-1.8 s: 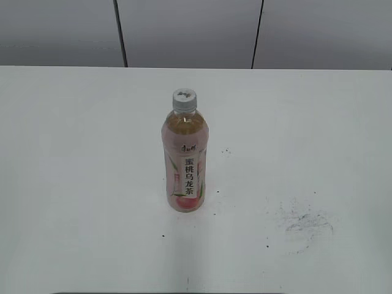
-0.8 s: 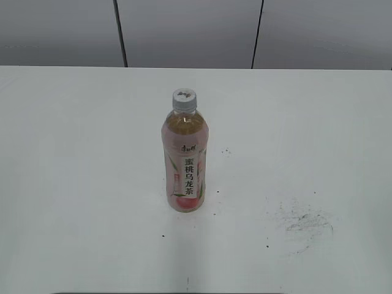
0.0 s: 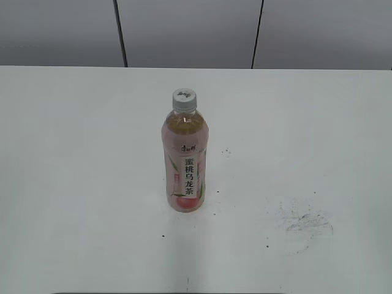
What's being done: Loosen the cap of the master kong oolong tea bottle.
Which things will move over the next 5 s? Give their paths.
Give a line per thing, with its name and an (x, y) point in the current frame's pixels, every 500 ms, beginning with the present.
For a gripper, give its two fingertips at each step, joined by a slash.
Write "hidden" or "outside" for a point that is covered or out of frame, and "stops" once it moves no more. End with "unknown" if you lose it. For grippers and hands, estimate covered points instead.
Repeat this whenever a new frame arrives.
robot's left gripper: outside outside outside (33, 58)/(65, 60) (92, 107)/(116, 127) (137, 128)/(156, 152) (168, 122)/(186, 145) (192, 117)/(211, 140) (197, 122)/(216, 144) (200, 124)/(214, 142) (200, 124)/(214, 142)

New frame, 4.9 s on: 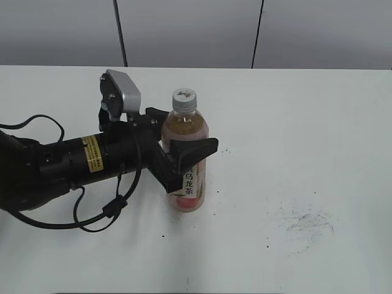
robot's right gripper: outside outside outside outside (343, 105)/(363, 92) (295, 52)/(320, 49) (194, 67)/(220, 57) (170, 84)/(197, 74) (167, 89)/(195, 81) (171, 105)/(198, 96) (171, 104)/(197, 95)

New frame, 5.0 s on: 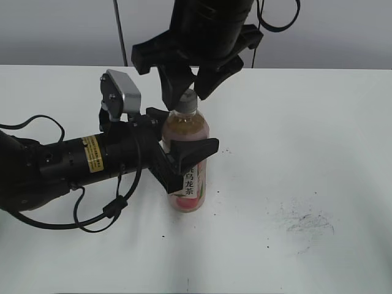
robot's right gripper: (171, 104)/(197, 95) (175, 103)/(196, 95) (178, 102)/(194, 95) (183, 101)/(189, 92) (178, 102)/(181, 94) (184, 101)/(210, 82) (172, 103)/(201, 89) (179, 99)/(207, 87) (172, 100)/(203, 91) (173, 105)/(203, 95) (177, 110)/(197, 103)

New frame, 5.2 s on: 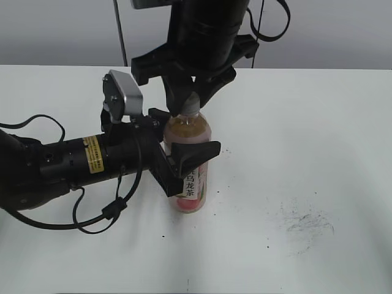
robot's right gripper: (178, 109)/(197, 102) (178, 108)/(201, 100) (176, 109)/(199, 101) (175, 104)/(199, 96) (175, 105)/(197, 97) (177, 104)/(194, 98) (172, 106)/(194, 98) (175, 115)/(197, 107) (179, 108)/(197, 100) (183, 112)/(189, 97) (187, 112)/(175, 96)

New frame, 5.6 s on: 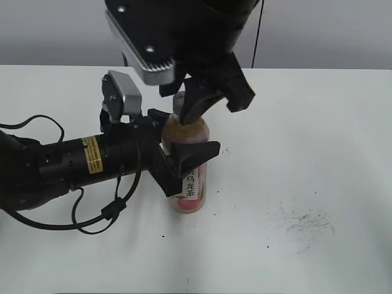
robot's right gripper: (186, 118)/(168, 94) (170, 99)/(193, 83) (178, 111)/(203, 96) (179, 115)/(198, 104) (184, 117)/(194, 104) (194, 119)/(180, 104) (197, 112)/(175, 106) (209, 121)/(190, 86) (169, 125)/(190, 100) (173, 115)/(197, 101) (178, 112)/(193, 102)

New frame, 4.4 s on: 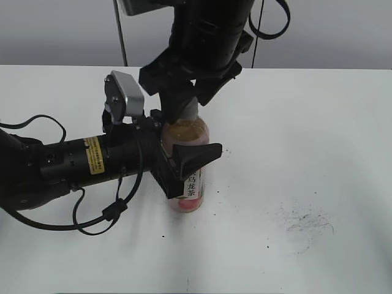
robot's right gripper: (172, 116)/(197, 102) (177, 112)/(193, 103) (184, 116)/(185, 100) (194, 115)/(173, 105) (196, 114)/(170, 102) (182, 118)/(193, 88) (162, 110)/(194, 102) (176, 107)/(194, 101) (186, 113)/(182, 96) (190, 110)/(168, 103) (197, 121)/(157, 93)

